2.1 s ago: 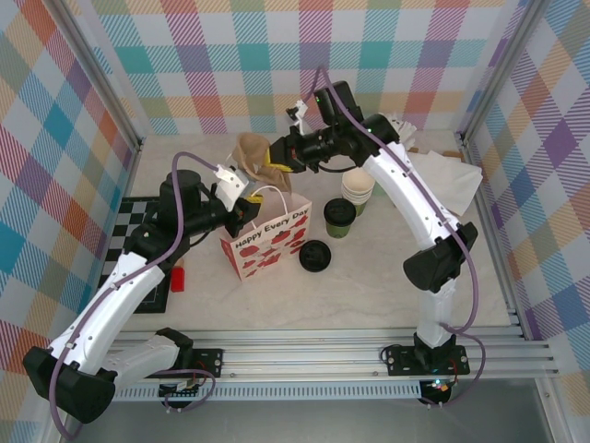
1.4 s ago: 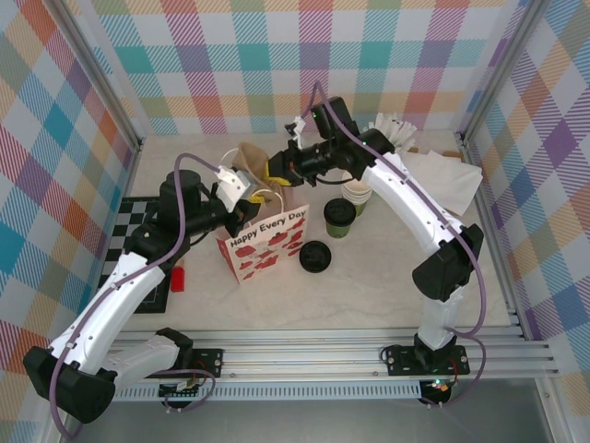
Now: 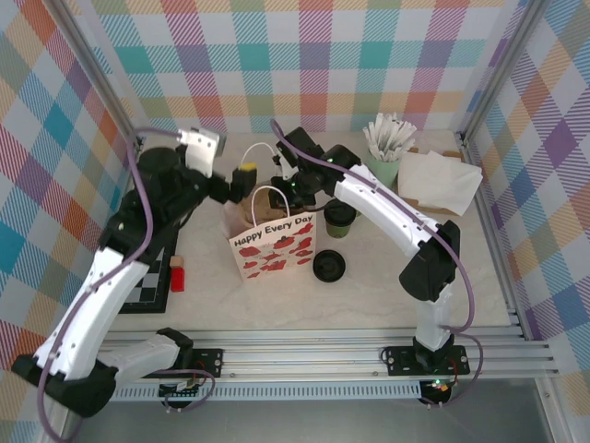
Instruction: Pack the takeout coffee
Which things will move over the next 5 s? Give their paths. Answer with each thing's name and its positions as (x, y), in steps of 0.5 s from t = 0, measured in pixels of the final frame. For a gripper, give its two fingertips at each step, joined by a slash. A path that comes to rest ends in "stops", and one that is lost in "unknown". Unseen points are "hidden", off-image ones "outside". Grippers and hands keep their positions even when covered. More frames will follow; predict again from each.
printed paper bag: (271, 231) (270, 232) (268, 233) (267, 235) (266, 238) (265, 241) (267, 245) (268, 249) (267, 249) (265, 247) (259, 242)
brown cardboard cup carrier: (265, 209) (260, 217) (255, 226) (255, 231) (254, 235) (254, 240) hidden hidden (254, 236) (254, 242) (249, 245)
robot's left gripper: (215, 148)/(253, 166) (235, 158)/(250, 162) (227, 159)/(227, 159) (230, 164)/(230, 164) (229, 162)/(229, 162) (192, 188)/(227, 192) (241, 206)/(258, 216) (267, 236)/(268, 239) (285, 266)/(286, 268) (259, 224)/(275, 263) (170, 173)/(210, 168)
robot's right gripper: (273, 205)/(276, 205) (271, 207)/(274, 206) (268, 216)/(270, 215) (266, 227)/(268, 226) (270, 237)/(273, 236) (266, 239)/(269, 238) (266, 239)/(269, 238) (263, 238)/(266, 237) (264, 240)/(267, 240) (266, 242)/(269, 242) (260, 238)/(263, 237)

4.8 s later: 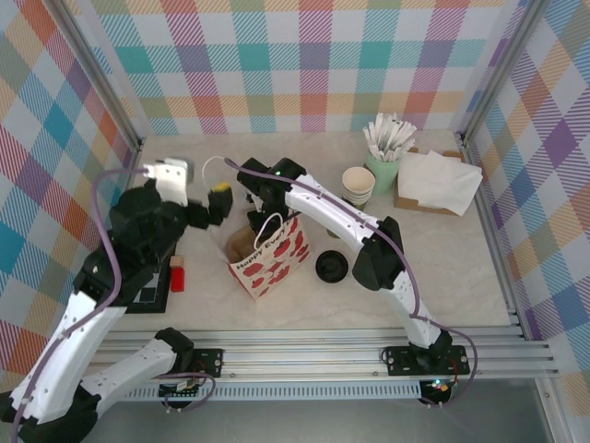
brown cardboard cup carrier: (251, 245) (249, 247) (252, 252) (253, 253) (257, 257) (260, 258) hidden hidden hidden hidden hidden
robot's left gripper: (185, 175)/(227, 185) (192, 178)/(207, 174) (210, 189)/(211, 189) (205, 186)/(205, 186) (202, 187)/(203, 187) (208, 188)/(209, 188) (211, 174)/(211, 174) (217, 169)/(217, 169) (227, 174)/(227, 174) (226, 181)/(227, 181) (225, 184)/(226, 184)
robot's right gripper: (264, 240)/(267, 240) (258, 237)/(260, 235) (259, 242)/(261, 240) (265, 249)/(267, 247) (271, 258)/(273, 256) (269, 263)/(271, 261) (270, 264)/(272, 262) (274, 265)/(277, 262) (274, 267)/(282, 258) (269, 267)/(286, 248) (270, 255)/(278, 247)

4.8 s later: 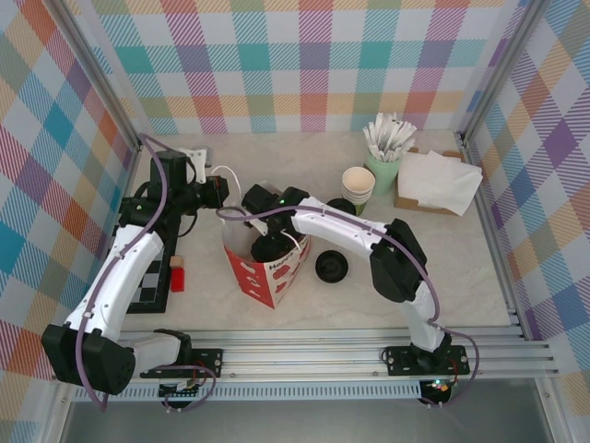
brown cardboard cup carrier: hidden hidden hidden hidden hidden (273, 258) hidden hidden hidden (289, 249) (284, 248)
black plastic lid: (331, 267) (331, 267) (331, 267) (331, 267) (331, 267) (331, 267) (332, 267) (333, 268) (342, 272) (353, 278) (355, 279)
robot's left gripper: (226, 185)/(226, 185) (225, 183)/(225, 183) (224, 183)/(225, 183) (224, 183)/(225, 183) (224, 183)/(225, 183) (224, 183)/(224, 183) (224, 183)/(224, 183) (233, 179)/(233, 179) (228, 179)/(228, 179) (227, 177)/(227, 177) (205, 174)/(228, 178)
robot's right gripper: (265, 259)/(283, 241) (278, 253)/(278, 252) (281, 259)/(282, 259) (286, 264)/(286, 263) (270, 248)/(280, 239) (247, 225)/(271, 204) (246, 201)/(277, 179) (230, 169)/(264, 147) (248, 144)/(286, 121) (282, 160)/(317, 144) (247, 168)/(276, 155)

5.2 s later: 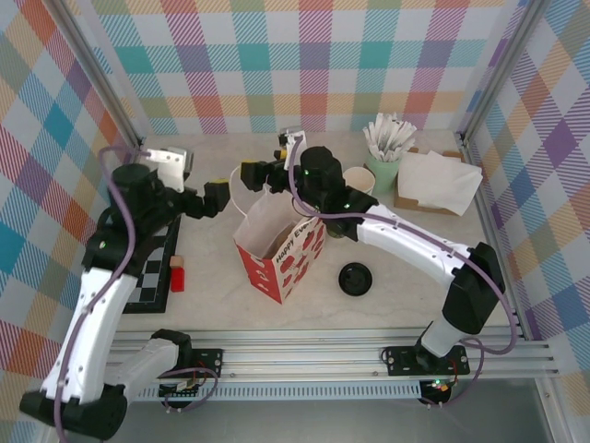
printed paper bag: (279, 239) (279, 239) (279, 239) (279, 239) (279, 239) (279, 239) (279, 239) (282, 239) (280, 242) (275, 244) (269, 246)
robot's left gripper: (190, 172)/(225, 181) (239, 202)/(262, 228) (235, 193)/(263, 214) (209, 184)/(246, 196) (187, 176)/(225, 172) (197, 146)/(235, 140) (208, 202)/(240, 204) (234, 232)/(253, 237) (233, 221)/(241, 226) (225, 206)/(232, 211) (199, 182)/(232, 199)
robot's right gripper: (243, 163)/(274, 154) (241, 137)/(272, 131) (229, 104)/(264, 94) (240, 108)/(278, 94) (327, 163)/(365, 155) (348, 209)/(383, 215) (342, 218)/(373, 228) (351, 246)/(384, 253) (335, 225)/(367, 231) (328, 216)/(358, 219) (323, 211)/(354, 212)

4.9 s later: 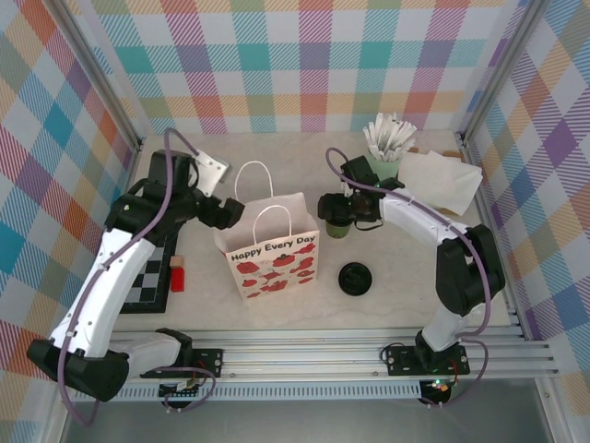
green coffee cup with black lid: (339, 218) (339, 218) (339, 218) (337, 220) (360, 244) (366, 247) (373, 251) (379, 254) (379, 254) (380, 253) (381, 248)
robot's left gripper: (208, 188)/(238, 205) (179, 173)/(219, 183) (182, 174)/(221, 184) (187, 176)/(225, 186) (187, 175)/(225, 184) (178, 173)/(217, 178) (178, 176)/(217, 180) (176, 179)/(215, 182) (176, 180)/(215, 182) (176, 183)/(215, 185) (175, 186)/(214, 188)
robot's right gripper: (324, 212)/(355, 213) (322, 211)/(352, 212) (321, 212)/(351, 212) (322, 213)/(348, 213) (345, 235)/(371, 236) (355, 248)/(387, 249) (363, 247)/(397, 246) (366, 257)/(400, 255) stops

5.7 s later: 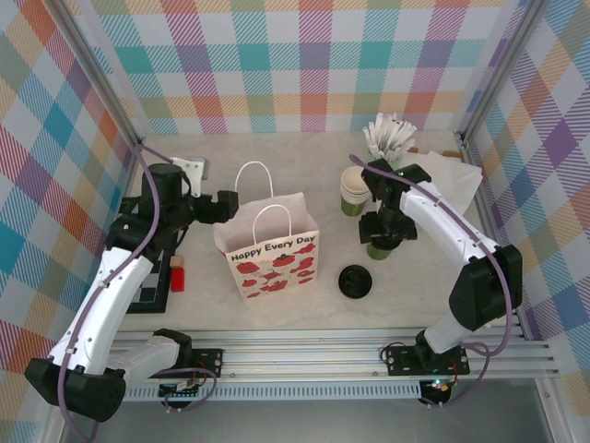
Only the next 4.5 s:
printed paper bag: (269, 246) (270, 246) (279, 234) (284, 234) (288, 236) (291, 239) (291, 238) (289, 236) (291, 231) (292, 225)
brown cardboard cup carrier: hidden hidden hidden hidden hidden hidden hidden (293, 251) (294, 244) (295, 237)
green coffee cup with black lid: (383, 239) (348, 206) (319, 187) (308, 193) (302, 207) (295, 220) (294, 224) (295, 227) (294, 225) (299, 232)
robot's left gripper: (199, 192)/(233, 196) (232, 204)/(245, 208) (254, 199)/(254, 199) (264, 186)/(264, 187) (280, 178)/(284, 187) (227, 180)/(256, 185) (235, 232)/(258, 229) (240, 220)/(240, 220) (244, 211)/(244, 211) (253, 190)/(253, 190)
robot's right gripper: (370, 241)/(399, 239) (342, 208)/(373, 204) (317, 185)/(346, 172) (294, 216)/(316, 196) (285, 233)/(305, 212) (292, 232)/(312, 213) (288, 229)/(309, 211) (289, 237)/(309, 218) (292, 227)/(315, 211) (297, 235)/(319, 218)

